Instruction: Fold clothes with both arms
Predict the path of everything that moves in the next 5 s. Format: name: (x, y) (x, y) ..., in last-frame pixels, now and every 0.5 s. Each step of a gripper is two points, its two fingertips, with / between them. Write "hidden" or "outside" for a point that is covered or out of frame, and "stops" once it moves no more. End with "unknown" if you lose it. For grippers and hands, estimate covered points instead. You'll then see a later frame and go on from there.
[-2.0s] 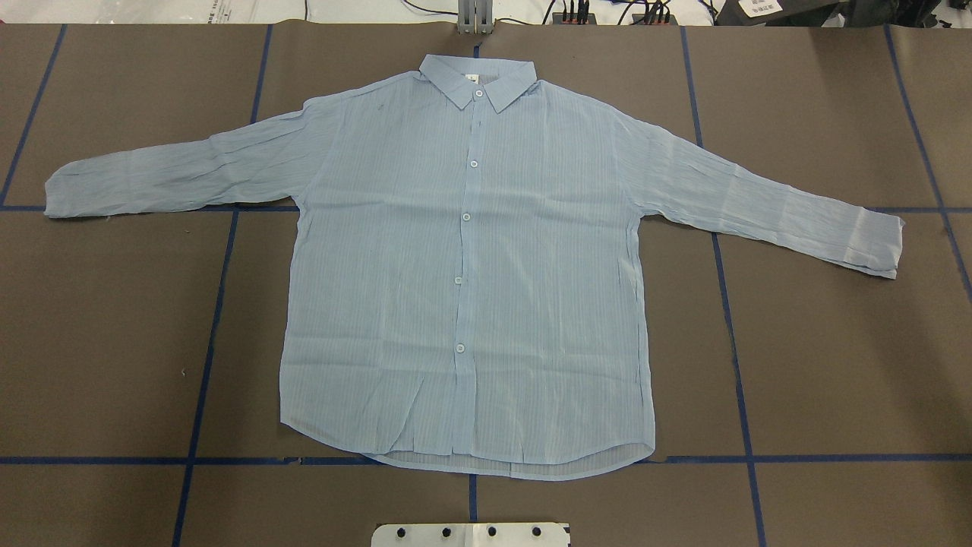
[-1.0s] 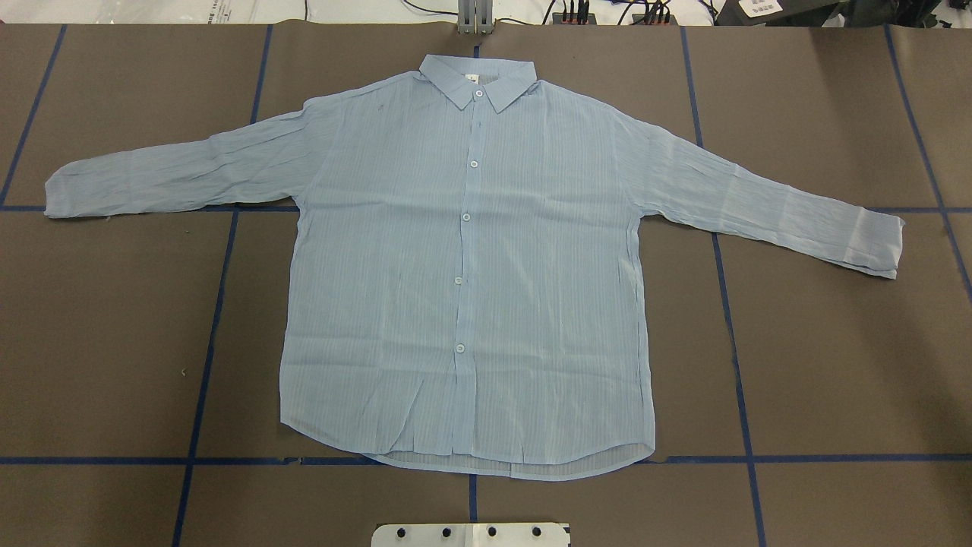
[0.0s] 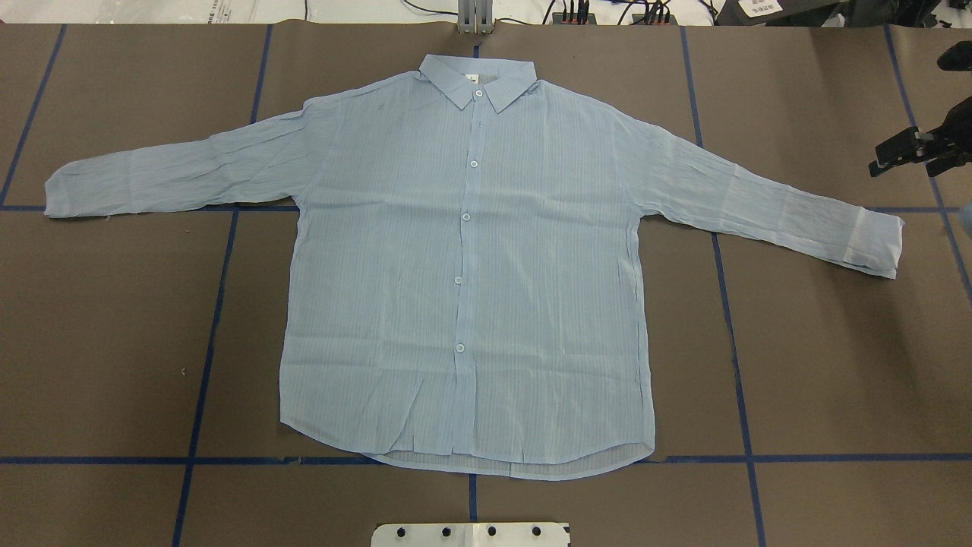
light blue shirt: (469, 258) (469, 258) (469, 258) (469, 258) (468, 258) (465, 257) (455, 258) (445, 260) (441, 261) stops
robot's right gripper: (876, 172)/(930, 172) (870, 206)/(921, 209) (872, 227)/(918, 230) (882, 233)/(902, 234) (882, 223)/(882, 223) (838, 181)/(838, 181) (705, 157)/(705, 157) (580, 137)/(581, 137) (470, 148)/(470, 148) (408, 180)/(408, 180) (381, 199)/(382, 199)

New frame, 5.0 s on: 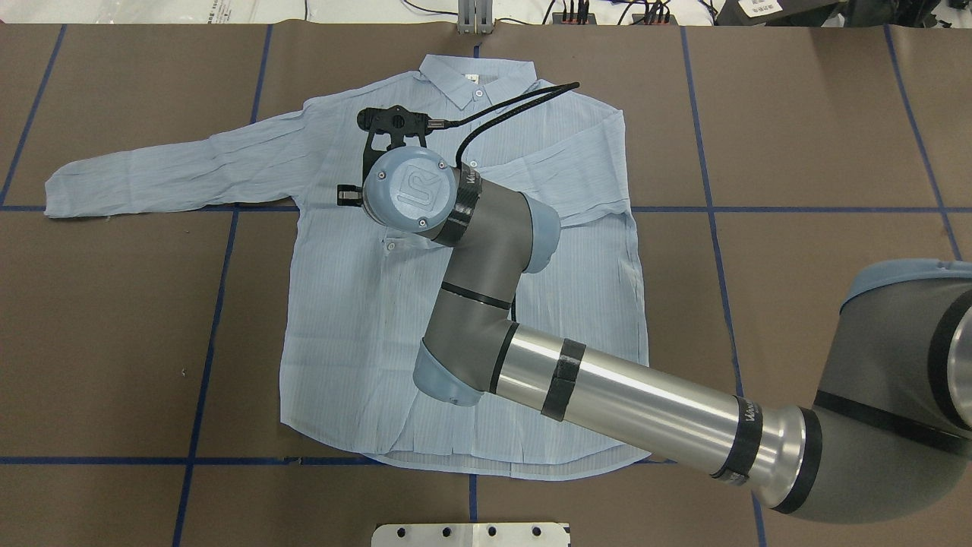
robot's left gripper: outside outside outside outside outside outside outside/(5, 176) outside/(42, 173) (19, 176)/(62, 180) (30, 189)/(69, 193) (34, 197)/(72, 201)
robot's right gripper: (381, 200)/(382, 200) (351, 209)/(389, 210) (365, 194)/(422, 197) (452, 135)/(511, 135) (605, 113)/(664, 107) (754, 132)/(811, 120) (826, 153)/(884, 138) stops

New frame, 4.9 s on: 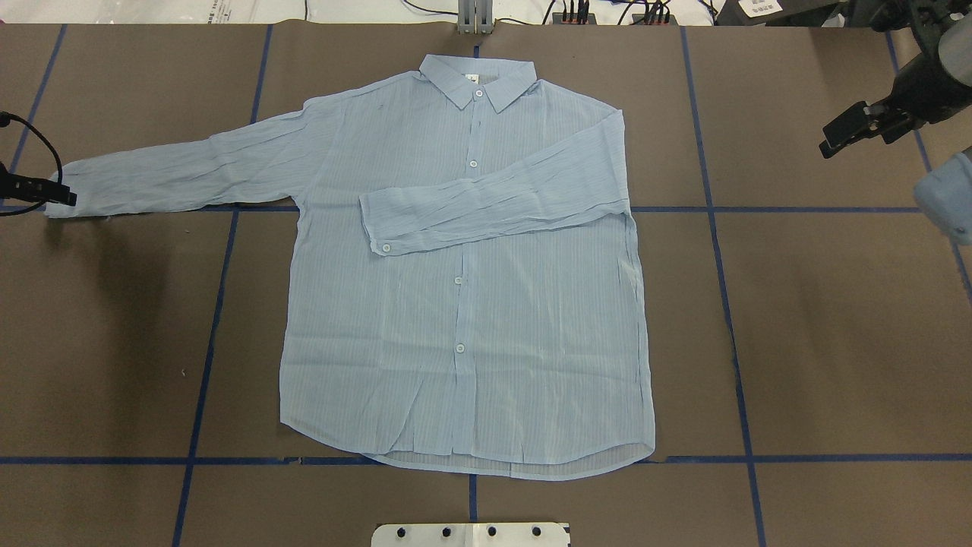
light blue shirt: (436, 263) (436, 263) (436, 263) (436, 263) (436, 263) (441, 264) (449, 265) (458, 269) (464, 272) stops
robot's left gripper: (34, 195)/(73, 200) (35, 198)/(72, 202) (41, 201)/(75, 206) (46, 203)/(77, 207) (70, 198)/(72, 198) (112, 171)/(114, 171) (238, 166)/(240, 165) (382, 180)/(385, 179) (460, 196)/(463, 195) (499, 234)/(501, 233) (528, 271)/(544, 265)

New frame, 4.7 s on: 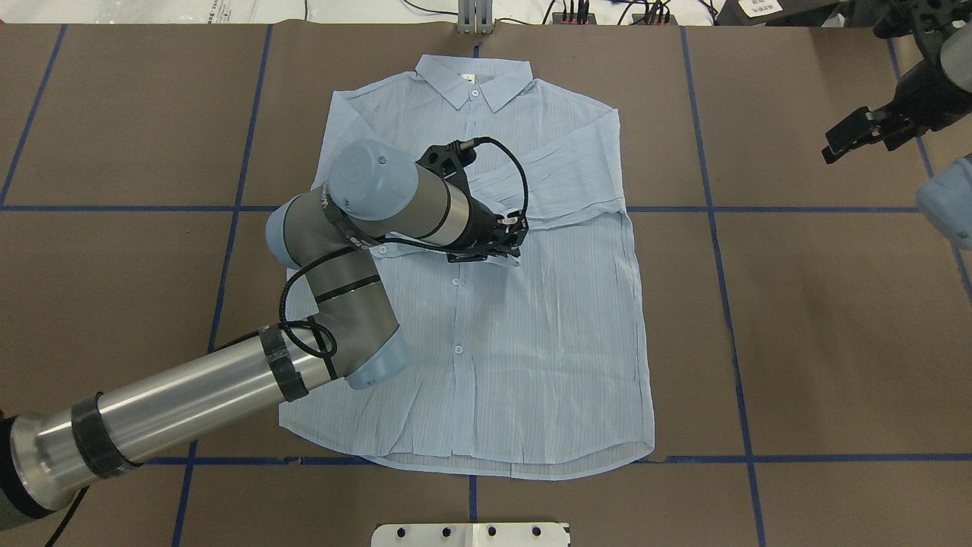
robot's left gripper: (514, 252)/(517, 251) (529, 281)/(563, 271) (494, 294)/(547, 284) (401, 311)/(458, 310) (313, 331)/(369, 333) (269, 374)/(326, 376) (267, 405)/(317, 405) (291, 408)/(295, 408) stops
robot's right gripper: (827, 158)/(885, 145) (827, 157)/(884, 145) (813, 160)/(872, 153) (737, 226)/(801, 229) (684, 324)/(747, 331) (665, 387)/(728, 395) (662, 394)/(725, 401) (661, 396)/(724, 404) (657, 403)/(720, 412) (647, 420)/(707, 431) (644, 437)/(689, 445)

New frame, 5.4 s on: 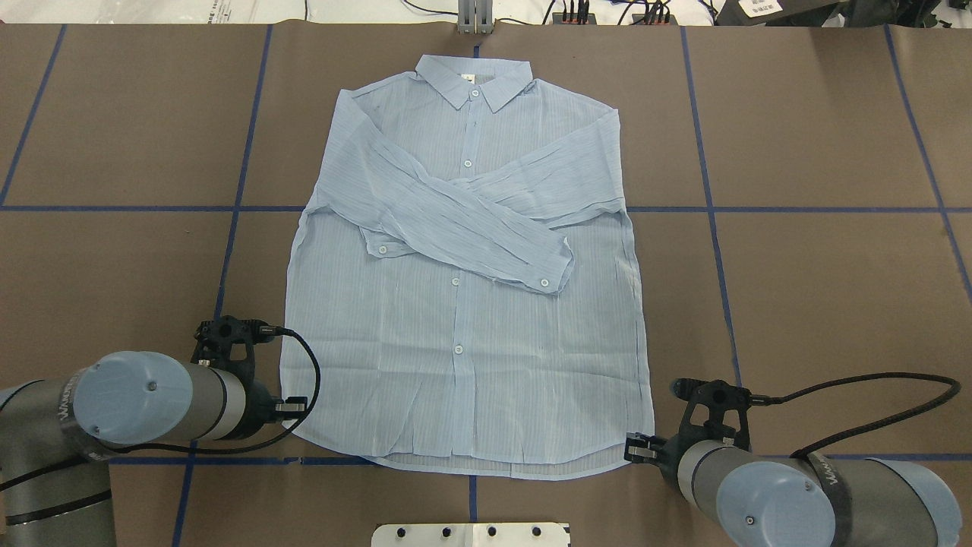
light blue shirt: (468, 277) (468, 277) (470, 278) (473, 281) (477, 292) (481, 328) (486, 364) (485, 316) (484, 278) (485, 275) (486, 266)
robot's left gripper: (289, 410)/(289, 410) (289, 410)/(289, 410) (289, 410)/(289, 410) (293, 410)/(294, 410) (303, 441)/(304, 441) (272, 525)/(272, 525) (273, 437)/(273, 437) (289, 284)/(289, 284) (316, 222)/(317, 222) (328, 208)/(328, 208) (316, 185)/(316, 185)
robot's right gripper: (638, 439)/(675, 445) (638, 439)/(667, 444) (633, 435)/(657, 439) (644, 433)/(645, 433) (671, 446)/(672, 446) (729, 515)/(729, 515) (707, 424)/(708, 424) (674, 264)/(674, 264) (639, 201)/(639, 201) (634, 196)/(634, 196) (655, 175)/(655, 175)

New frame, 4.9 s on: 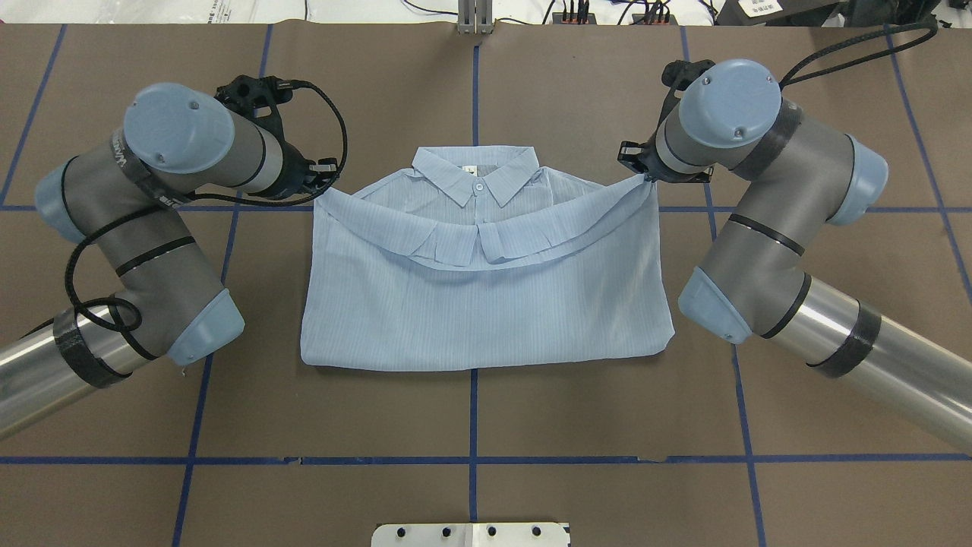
robot's left gripper: (319, 188)/(319, 188) (313, 186)/(313, 186) (313, 186)/(321, 185) (283, 211)/(335, 209) (271, 271)/(325, 269) (277, 332)/(331, 328) (287, 347)/(337, 341) (302, 358)/(344, 353) (305, 352)/(337, 348) (303, 344)/(331, 339) (322, 343)/(334, 341)
robot's right gripper: (650, 177)/(650, 178) (666, 183)/(666, 183) (646, 194)/(659, 197) (634, 180)/(687, 185) (671, 168)/(728, 160) (684, 166)/(740, 156) stops

